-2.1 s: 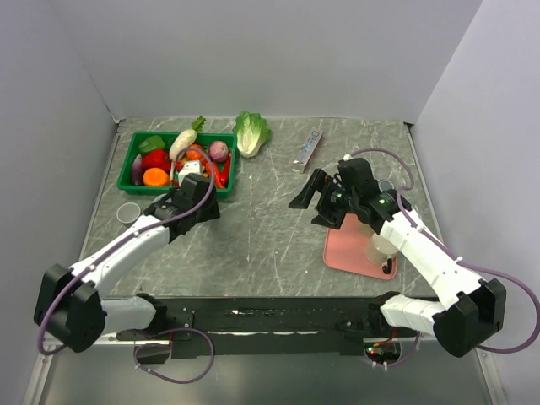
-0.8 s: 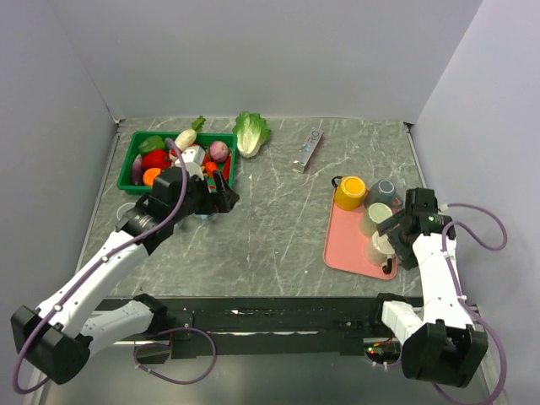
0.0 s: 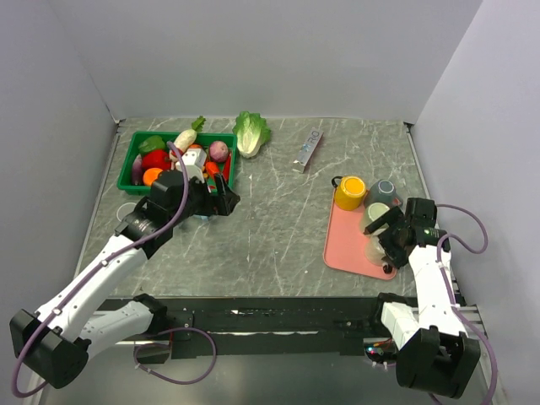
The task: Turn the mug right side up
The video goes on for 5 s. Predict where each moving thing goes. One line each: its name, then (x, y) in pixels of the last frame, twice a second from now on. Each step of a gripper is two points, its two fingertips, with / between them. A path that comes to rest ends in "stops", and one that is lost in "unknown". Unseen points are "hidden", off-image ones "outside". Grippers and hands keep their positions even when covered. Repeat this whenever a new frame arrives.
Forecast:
cream mug with black handle: (381, 250) (381, 249) (380, 250) (374, 250) (366, 251) (363, 250) (362, 246) (361, 244) (361, 242) (360, 241) (355, 232)
robot's right gripper: (366, 233)/(384, 257) (385, 227)/(404, 251) (379, 232)/(398, 254) (368, 235)/(386, 256) (355, 238)/(374, 256) (352, 245)/(373, 264) (351, 250)/(366, 262) (354, 255)/(364, 262) (354, 252)/(365, 257) (352, 252)/(359, 255) (351, 252)/(355, 253)

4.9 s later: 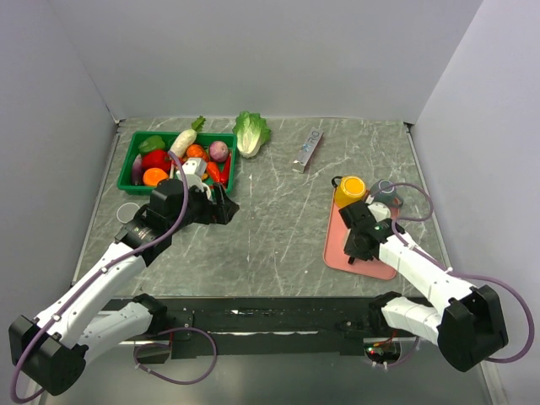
cream mug with black handle: (359, 240) (341, 208) (298, 169) (280, 157) (268, 151) (264, 149) (263, 152) (255, 159) (243, 175) (238, 198) (237, 205)
robot's left gripper: (212, 203)/(238, 206) (219, 205)/(243, 208) (246, 190)/(260, 194) (260, 181)/(266, 182) (264, 180)/(267, 178) (265, 178)/(266, 176) (263, 178)/(263, 177) (255, 180)/(257, 180) (233, 193)/(235, 193) (233, 217)/(236, 217) (230, 221)/(233, 222)
robot's right gripper: (352, 253)/(356, 254) (338, 224)/(341, 226) (298, 186)/(300, 188) (275, 176)/(276, 177) (269, 170)/(270, 171) (266, 169)/(266, 169) (265, 175)/(265, 174) (261, 193)/(270, 195) (291, 202)/(313, 213) (297, 215)/(322, 229) (299, 216)/(324, 230)

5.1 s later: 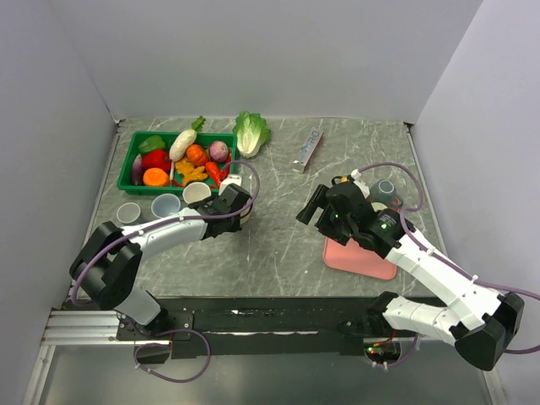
robot's left gripper: (230, 222)/(232, 222) (226, 220)/(238, 222) (226, 207)/(249, 208) (227, 203)/(255, 206) (229, 205)/(256, 210) (228, 205)/(255, 211) (227, 207)/(253, 213) (227, 208)/(253, 215) (228, 210)/(254, 216) (231, 213)/(256, 220) (232, 214)/(257, 221)
robot's right gripper: (299, 216)/(324, 231) (302, 218)/(326, 232) (341, 208)/(368, 221) (360, 221)/(390, 220) (368, 228)/(396, 220) (370, 230)/(395, 223) (366, 225)/(388, 222) (365, 225)/(387, 224) (363, 223)/(382, 225) (360, 222)/(376, 226) (358, 226)/(369, 228)

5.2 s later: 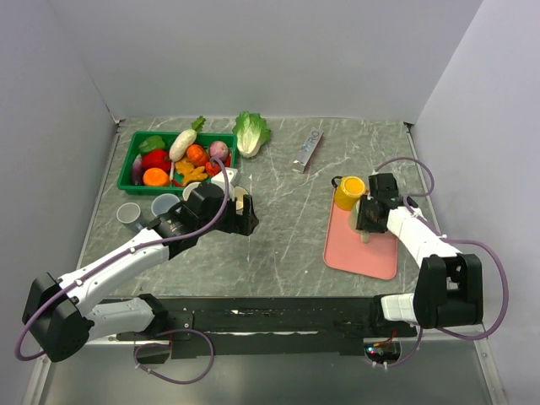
pale green mug: (364, 217) (364, 216) (340, 195) (317, 162) (300, 142) (296, 139) (295, 143) (284, 161) (276, 190) (273, 198) hidden
robot's left gripper: (232, 214)/(257, 221) (232, 215)/(257, 221) (242, 211)/(266, 217) (267, 186)/(283, 193) (286, 169)/(289, 178) (291, 170)/(290, 173) (288, 172)/(289, 172) (272, 185)/(273, 186) (269, 208)/(271, 208) (270, 211)/(272, 212) (265, 216)/(267, 216)
robot's right gripper: (360, 228)/(369, 230) (362, 228)/(366, 229) (338, 213)/(341, 213) (314, 185)/(315, 186) (300, 165)/(301, 164) (295, 165)/(296, 164) (294, 169)/(295, 167) (304, 192)/(321, 194) (338, 205)/(366, 215) (339, 205)/(370, 214) (335, 208)/(365, 216)

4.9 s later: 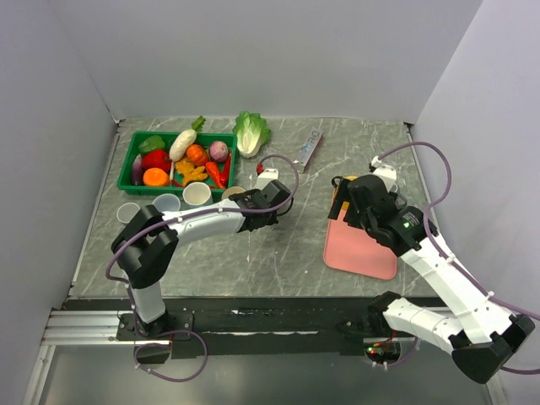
yellow mug with black handle: (349, 193) (349, 193) (349, 193) (349, 193) (349, 193) (349, 193) (349, 193) (352, 196) (359, 202) stops
robot's left gripper: (266, 214)/(268, 215) (266, 218)/(268, 218) (263, 214)/(278, 216) (256, 197)/(282, 199) (244, 194)/(273, 198) (233, 192)/(261, 194) (229, 190)/(257, 192) (228, 195)/(255, 196) (227, 200)/(254, 201) stops
robot's right gripper: (335, 207)/(365, 216) (333, 208)/(363, 217) (332, 209)/(361, 218) (335, 188)/(360, 207) (335, 169)/(342, 196) (336, 176)/(335, 197) (339, 178)/(337, 194) (339, 187)/(337, 200) (345, 202)/(344, 212) (349, 190)/(349, 200) (347, 189)/(347, 199)

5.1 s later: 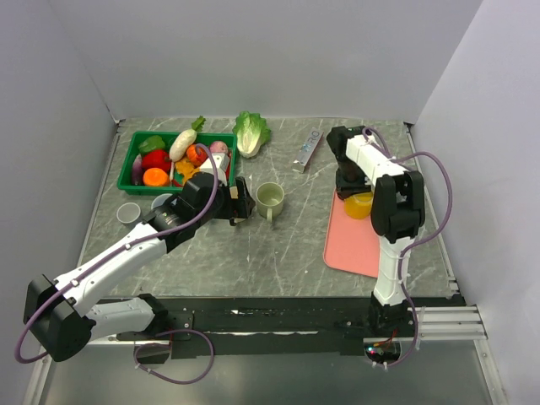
yellow mug with black handle: (359, 202) (359, 202) (360, 204) (357, 211) (343, 210) (326, 209) (315, 212) (314, 207) (316, 204) (302, 206) (289, 208)
robot's left gripper: (226, 201)/(253, 202) (225, 200)/(252, 201) (225, 202)/(252, 203) (229, 204)/(256, 205) (247, 201)/(270, 205) (284, 214)/(300, 229) (296, 215)/(308, 225) (301, 214)/(310, 218) (305, 210)/(310, 212) (293, 216)/(297, 217) (287, 188)/(291, 187)
robot's right gripper: (346, 189)/(346, 199) (344, 197)/(344, 200) (343, 200)/(344, 203) (343, 205)/(345, 208) (333, 199)/(335, 201) (312, 202)/(314, 204) (302, 205)/(303, 206) (299, 201)/(301, 203) (301, 198)/(302, 199) (312, 198)/(323, 212) (308, 206)/(324, 211)

